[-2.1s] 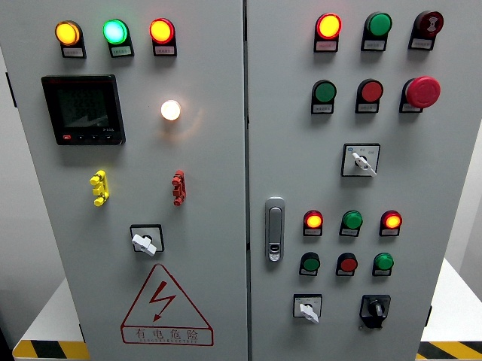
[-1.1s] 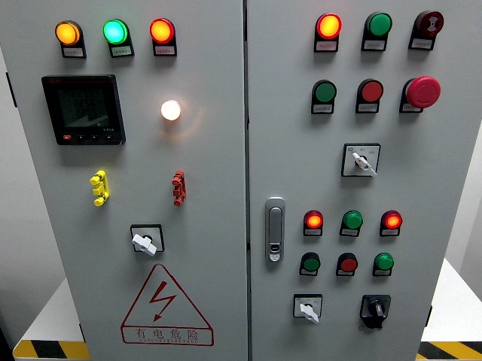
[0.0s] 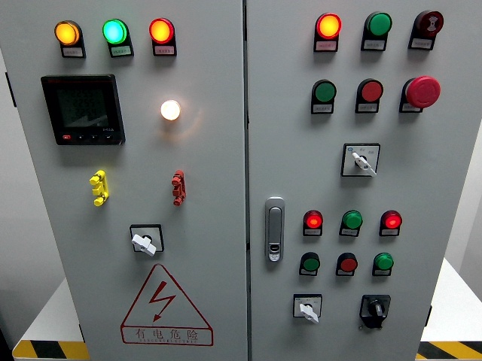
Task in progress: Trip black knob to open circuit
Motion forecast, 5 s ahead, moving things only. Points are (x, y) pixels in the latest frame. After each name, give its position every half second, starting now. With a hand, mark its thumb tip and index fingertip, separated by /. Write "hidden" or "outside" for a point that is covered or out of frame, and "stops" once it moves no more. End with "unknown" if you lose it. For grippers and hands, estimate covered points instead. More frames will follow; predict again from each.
robot hand: outside outside outside outside outside outside outside (393, 359)/(399, 345) (389, 354)/(394, 329) (386, 347)/(387, 320) (380, 350)/(384, 322)

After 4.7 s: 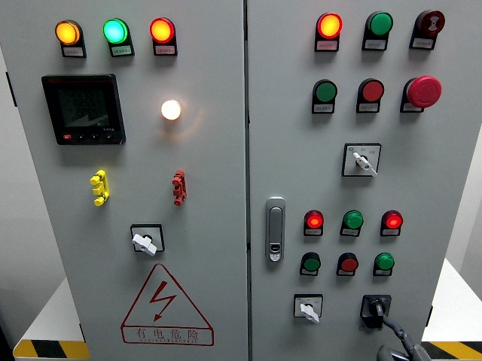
robot hand: (382, 348)/(385, 320) (379, 350)/(384, 323) (377, 350)/(382, 324) (375, 350)/(381, 325) (372, 348)/(380, 323) (371, 346)/(379, 322) (368, 345)/(377, 323) (366, 345)/(375, 323) (366, 346)/(375, 324) (369, 347)/(377, 325) (376, 348)/(382, 325)

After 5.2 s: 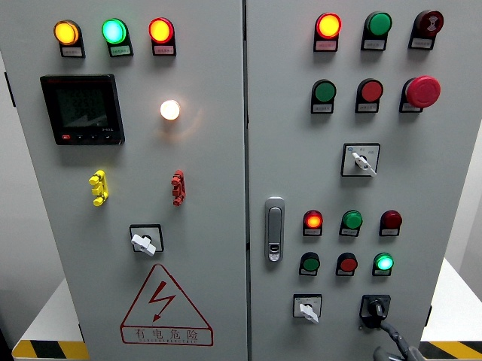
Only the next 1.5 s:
robot hand: (378, 349)/(383, 325) (383, 356)/(385, 330) (382, 359)/(388, 336) (376, 358)/(389, 340)

